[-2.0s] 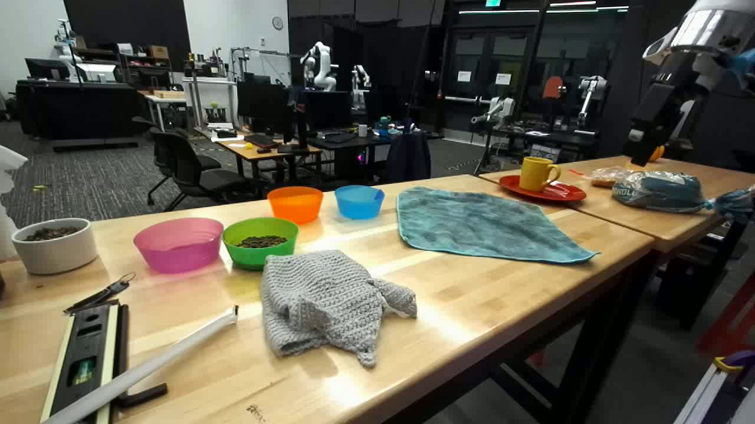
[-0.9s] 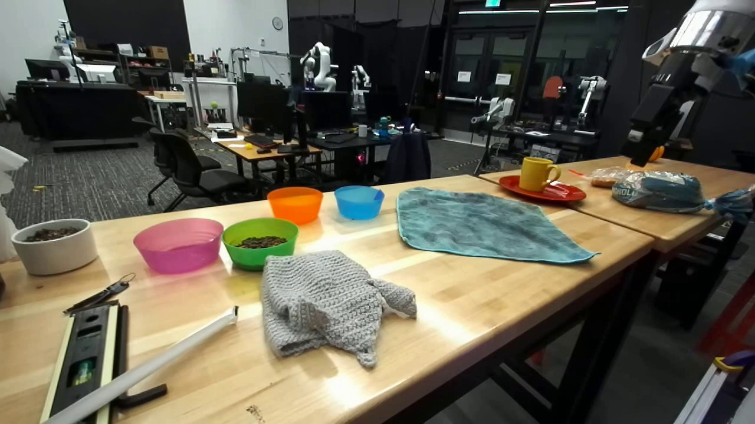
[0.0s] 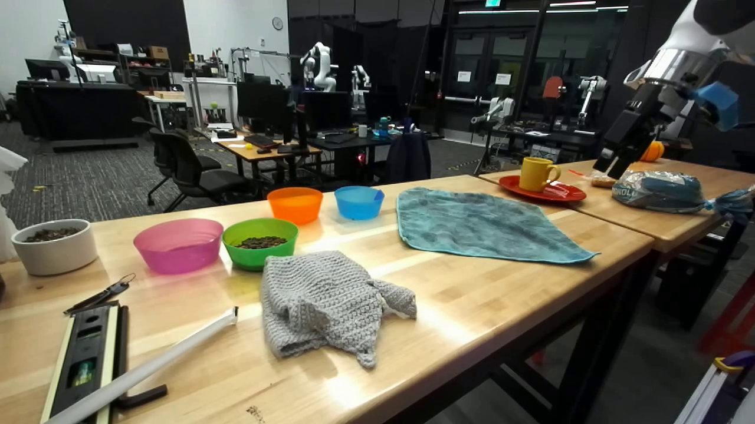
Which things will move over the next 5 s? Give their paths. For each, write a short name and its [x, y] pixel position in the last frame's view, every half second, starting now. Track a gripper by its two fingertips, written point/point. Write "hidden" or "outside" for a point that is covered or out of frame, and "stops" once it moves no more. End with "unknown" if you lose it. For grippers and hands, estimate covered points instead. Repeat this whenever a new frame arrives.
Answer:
gripper: [610, 180]/[598, 173] [602, 195]/[585, 190] [583, 204]/[565, 200] [568, 204]/[549, 200] [560, 206]/[540, 200] [552, 212]/[532, 206] [543, 214]/[522, 208] [540, 209]/[520, 204] [532, 211]/[514, 204] [523, 211]/[515, 208] [527, 207]/[526, 207]

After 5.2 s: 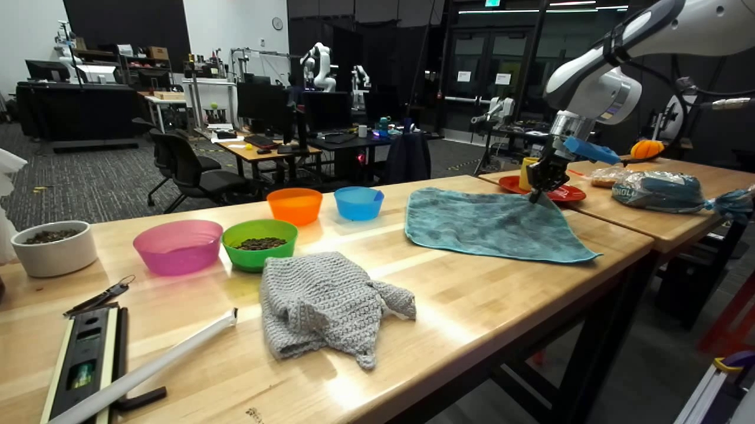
gripper: [534, 203]/[533, 203] [547, 199]/[546, 199] [532, 193]/[531, 193] [504, 188]/[503, 189] [484, 190]/[483, 190] [466, 194]/[465, 194] [456, 196]/[455, 196] [443, 203]/[442, 204] [433, 213]/[427, 216] [436, 209]/[416, 217] [445, 198]/[414, 202]

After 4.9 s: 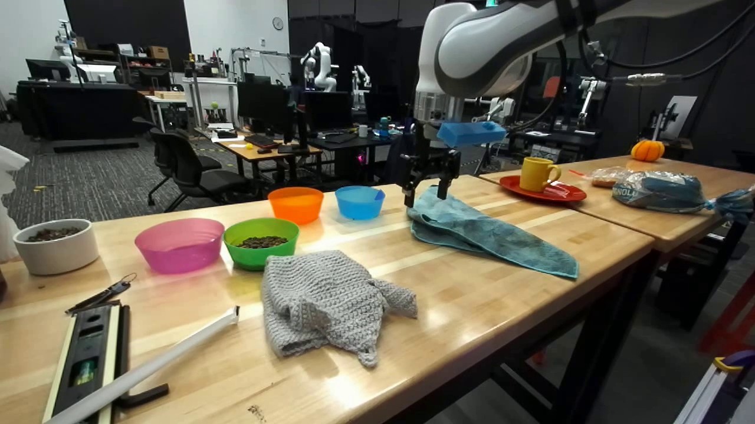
gripper: [440, 199]/[410, 206] [466, 195]/[435, 195] [487, 181]/[465, 181] [496, 185]/[477, 181] [506, 193]/[486, 185] [529, 220]/[508, 211] [550, 237]/[526, 232] [561, 247]/[537, 242] [565, 252]/[540, 246] stops

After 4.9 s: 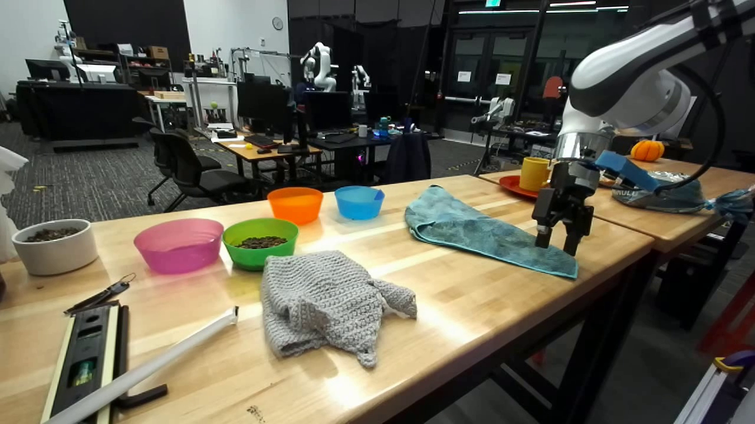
teal towel: [484, 233] [486, 232] [489, 231] [492, 230] [497, 231] [502, 232] [499, 230] [488, 226] [481, 221] [475, 220] [471, 221]
gripper: [567, 257]/[542, 250] [559, 261]/[544, 256] [553, 260]/[552, 260] [574, 252]/[573, 252] [603, 239]/[602, 238] [594, 219]/[594, 219] [560, 202]/[559, 202] [525, 190]/[525, 190] [500, 181]/[500, 180] [482, 179]/[481, 179] [470, 184]/[470, 184]

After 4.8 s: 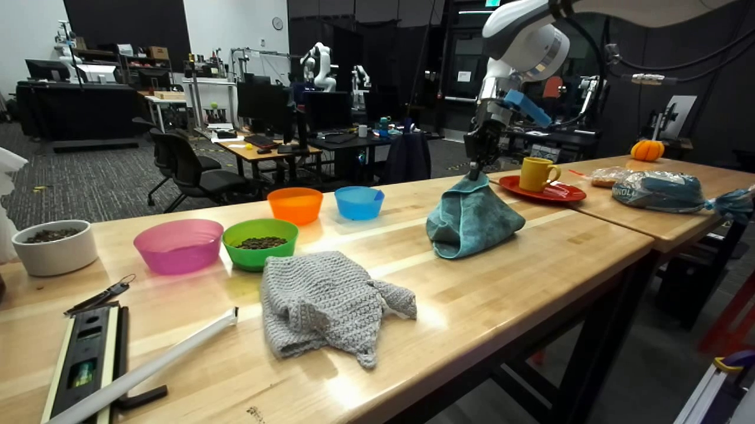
gripper: [474, 181]/[474, 181] [469, 189]/[463, 186] [475, 184]/[458, 178] [481, 181]/[460, 172] [490, 185]/[482, 181] [483, 196]/[483, 196] [476, 203]/[476, 203] [466, 198]/[466, 198] [463, 201]/[463, 201] [458, 194]/[458, 194] [462, 191]/[461, 190]

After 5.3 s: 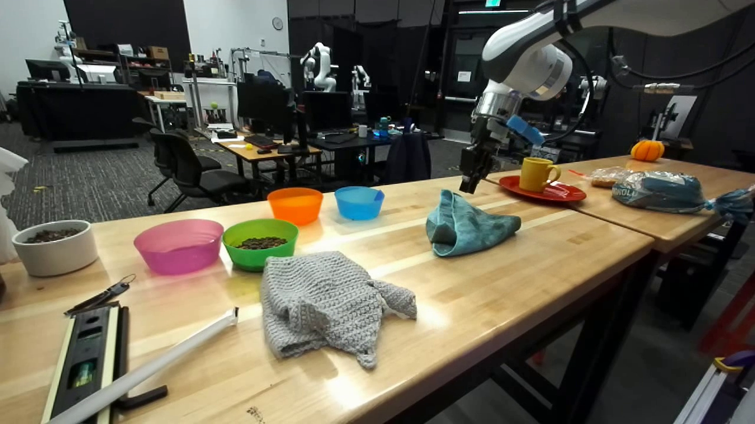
gripper: [469, 194]/[463, 193] [473, 195]/[461, 194] [471, 209]/[460, 216] [469, 220]/[462, 235] [462, 229]/[460, 248] [461, 231]/[463, 253] [457, 229]/[461, 252] [452, 233]/[458, 257] [451, 239]/[456, 260] [451, 243]/[452, 250] [454, 249]/[455, 250]

